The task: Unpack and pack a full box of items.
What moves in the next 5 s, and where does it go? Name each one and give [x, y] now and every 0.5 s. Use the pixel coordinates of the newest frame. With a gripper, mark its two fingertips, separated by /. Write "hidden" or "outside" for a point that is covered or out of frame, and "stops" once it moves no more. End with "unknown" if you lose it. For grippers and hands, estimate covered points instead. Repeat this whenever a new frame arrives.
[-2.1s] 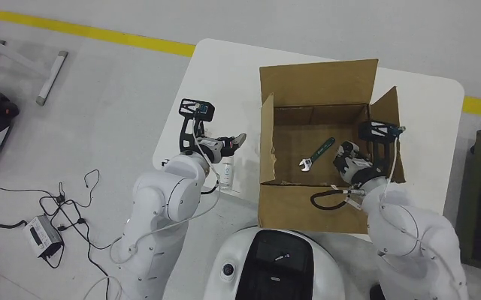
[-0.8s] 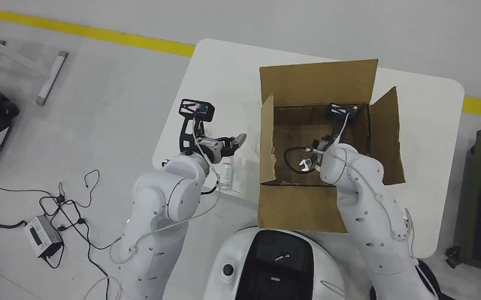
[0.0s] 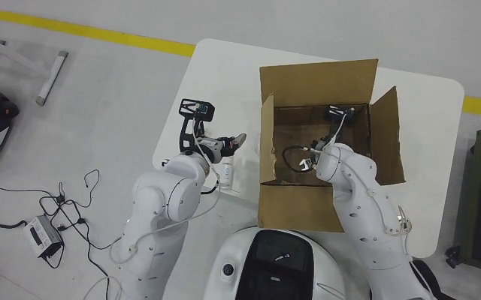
green-handled adjustable wrench: [317, 154] [317, 154] [317, 154] [317, 154] [317, 154] [317, 154] [317, 154] [319, 153] hidden [328, 130] [341, 124]
right gripper: [314, 144]/[328, 141] [313, 143]/[327, 142] [313, 146]/[328, 145] [313, 149]/[328, 150] [312, 150]/[328, 152] [312, 150]/[327, 154] [313, 151]/[325, 155] [316, 151]/[322, 153] [318, 142]/[325, 144] [324, 133]/[331, 134] [336, 127]/[343, 128]

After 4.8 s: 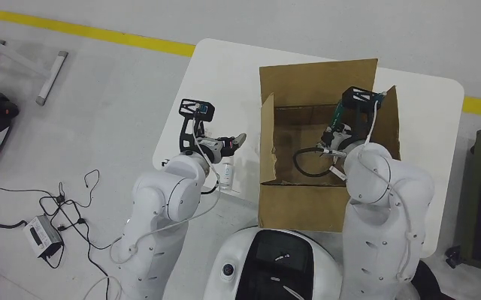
green-handled adjustable wrench: [331, 129] [357, 116] [392, 116] [402, 117] [435, 116] [461, 153] [435, 176] [409, 199] [387, 213] [378, 213] [377, 213]
right gripper: [326, 131]/[333, 133] [351, 120]/[359, 122] [385, 120]/[393, 123] [395, 121]/[402, 124] [426, 120]/[434, 124] [455, 156]/[461, 160] [430, 179]/[436, 182] [404, 202]/[411, 204] [383, 217]/[390, 218] [380, 214]/[392, 218] [400, 187]/[412, 196]

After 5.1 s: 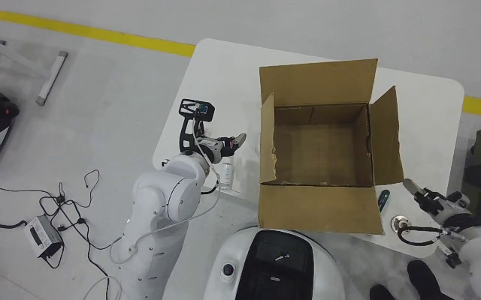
clear plastic water bottle: [198, 153] [198, 153] [198, 153] [198, 153] [198, 153] [198, 153] [198, 153] [198, 153] [198, 153] [195, 150] [194, 133]
left gripper: [245, 135]/[241, 140] [245, 135]/[241, 140] [245, 135]/[241, 140] [242, 140]/[235, 145] [236, 150]/[225, 154] [231, 159]/[215, 163] [215, 157]/[196, 159] [210, 156]/[190, 156] [207, 156]/[189, 156] [202, 153]/[188, 153] [203, 136]/[187, 137]
right gripper: [405, 181]/[416, 191] outside [479, 133]/[479, 142] [476, 132]/[476, 141] [472, 132]/[470, 140] [468, 131]/[463, 139] [466, 130]/[459, 138] [462, 128]/[455, 137] [460, 127]/[453, 136] [459, 126]/[452, 135] [454, 126]/[448, 135]

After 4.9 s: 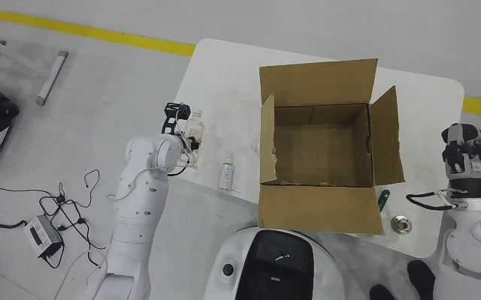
clear plastic water bottle: [192, 139] [202, 105] [224, 84] [271, 101] [306, 129] [320, 136] [311, 144] [292, 148] [275, 151] stops
open cardboard box: [322, 145] [322, 145] [322, 145] [322, 145] [322, 145] [322, 145] [322, 145] [316, 148] [310, 151] stops
left gripper: [201, 142]/[185, 142] [213, 112]/[196, 114] [236, 93]/[218, 98] [282, 111]/[265, 115] [315, 138]/[299, 137] [329, 145]/[312, 143] [321, 149]/[304, 147] [324, 144]/[302, 144] [323, 129]/[298, 134] [271, 99]/[252, 109] [238, 116]/[222, 123]
right gripper: [455, 125]/[449, 134] [450, 127]/[445, 137] [445, 131]/[442, 140] [446, 135]/[442, 144] [451, 135]/[446, 144] [452, 137]/[447, 146] [452, 138]/[447, 147] [450, 136]/[445, 146] [447, 133]/[443, 143] [449, 126]/[443, 136] [428, 115]/[431, 129]

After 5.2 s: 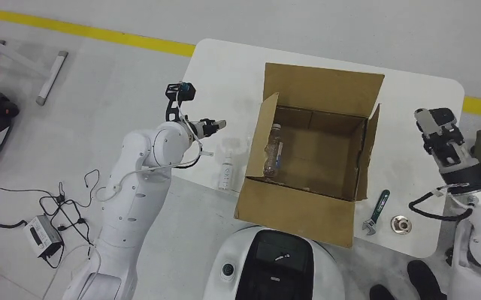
clear plastic water bottle: [273, 151] [273, 151] [273, 151] [270, 151] [266, 151] [272, 147] [286, 139] [296, 134] stops
open cardboard box: [310, 151] [310, 151] [310, 151] [308, 152] [303, 151] [310, 147] [327, 141] [339, 136] stops
left gripper: [225, 123]/[210, 129] [225, 123]/[210, 129] [225, 123]/[210, 129] [225, 123]/[210, 129] [225, 123]/[210, 129] [225, 123]/[210, 129] [225, 123]/[210, 129] [225, 123]/[210, 129] [228, 150]/[213, 154] [229, 155]/[214, 159] [238, 184]/[219, 184]
right gripper: [419, 111]/[426, 126] [361, 151]/[378, 161] [365, 151]/[380, 161] [393, 153]/[399, 160] [392, 155]/[397, 161] [404, 155]/[408, 160] [424, 148]/[427, 156] [440, 139]/[443, 151] outside outside outside

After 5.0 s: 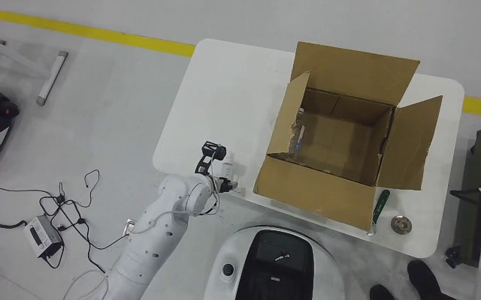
small white spray bottle: [226, 172] [226, 172] [226, 172] [225, 171] [217, 150] [200, 102] [252, 77] [257, 78] [338, 101] [335, 140] [322, 135]
left gripper: [238, 184]/[219, 184] [240, 184]/[219, 183] [240, 185]/[219, 183] [234, 184]/[218, 182] [223, 164]/[210, 163] [210, 116]/[195, 116] [263, 96]/[250, 98] [268, 97]/[255, 100] [342, 125]/[327, 123] [337, 157]/[323, 154] [324, 151]/[311, 147]
right gripper: outside outside outside outside outside outside outside [470, 121]/[462, 131] [479, 118]/[474, 127] outside outside

